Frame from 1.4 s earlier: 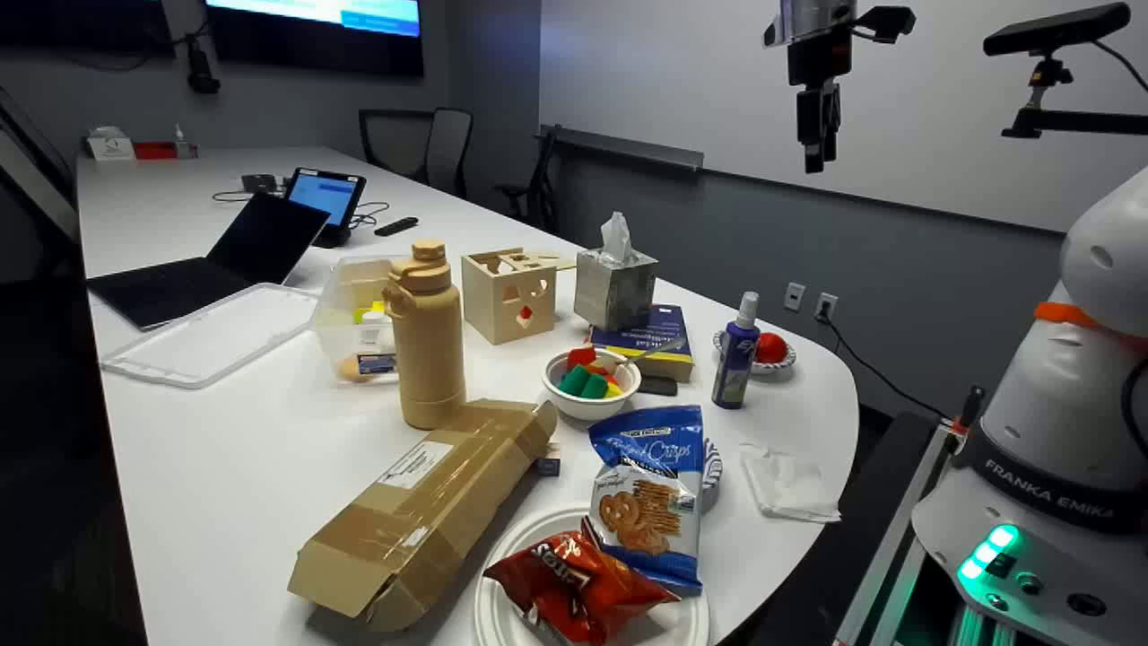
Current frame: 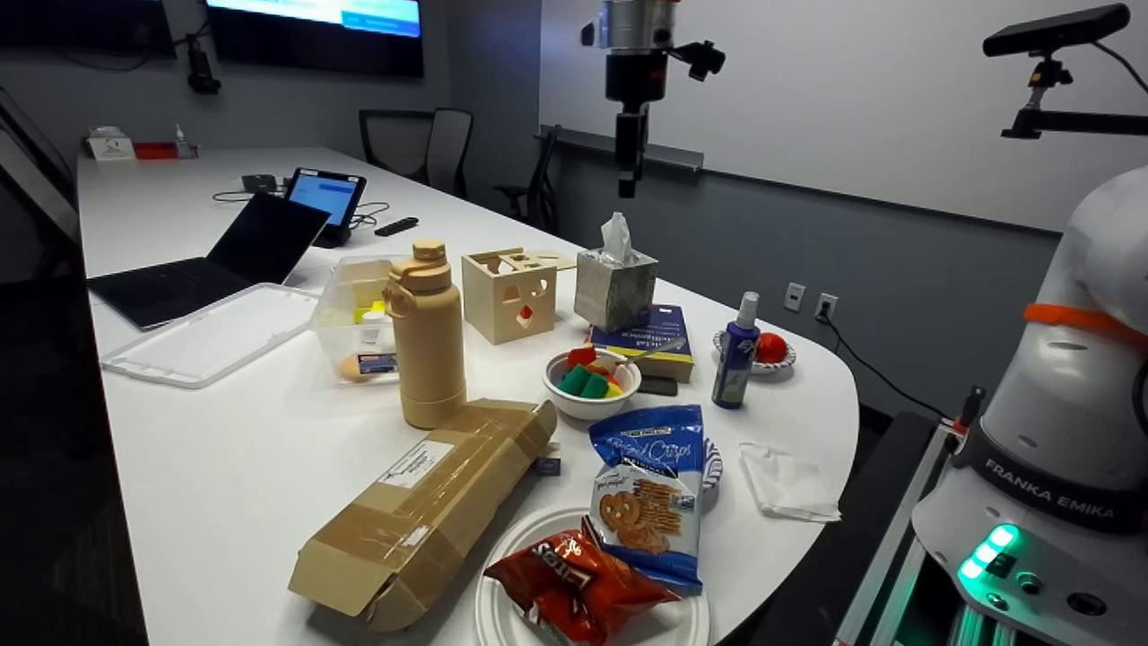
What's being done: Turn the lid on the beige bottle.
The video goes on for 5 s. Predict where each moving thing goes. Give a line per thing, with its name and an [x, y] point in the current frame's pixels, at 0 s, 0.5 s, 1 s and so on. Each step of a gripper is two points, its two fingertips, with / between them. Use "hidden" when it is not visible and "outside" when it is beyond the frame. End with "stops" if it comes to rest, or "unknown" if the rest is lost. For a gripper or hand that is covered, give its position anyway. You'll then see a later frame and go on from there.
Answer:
gripper: [637, 179]/[631, 196] [553, 190]/[554, 209] [492, 213]/[503, 234] [457, 222]/[469, 246] [440, 230]/[452, 254] [427, 230]/[438, 253] [426, 239]/[436, 259] [429, 248]/[434, 259] [433, 248]/[440, 258] stops

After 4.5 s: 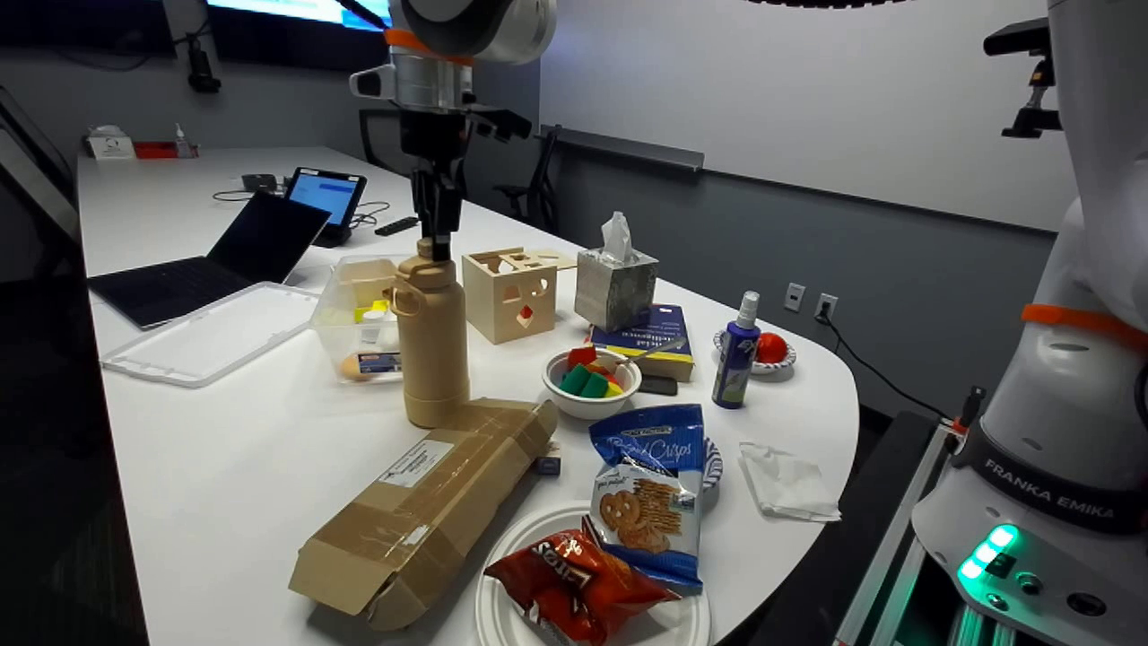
gripper: [433, 249]/[442, 259] [432, 249]/[446, 258] [432, 249]/[451, 257] [432, 248]/[456, 255] [433, 248]/[460, 254] [433, 248]/[462, 253] [434, 247]/[464, 252] [427, 248]/[476, 256] [428, 252]/[486, 261] [443, 233]/[495, 245] [491, 194]/[528, 206]

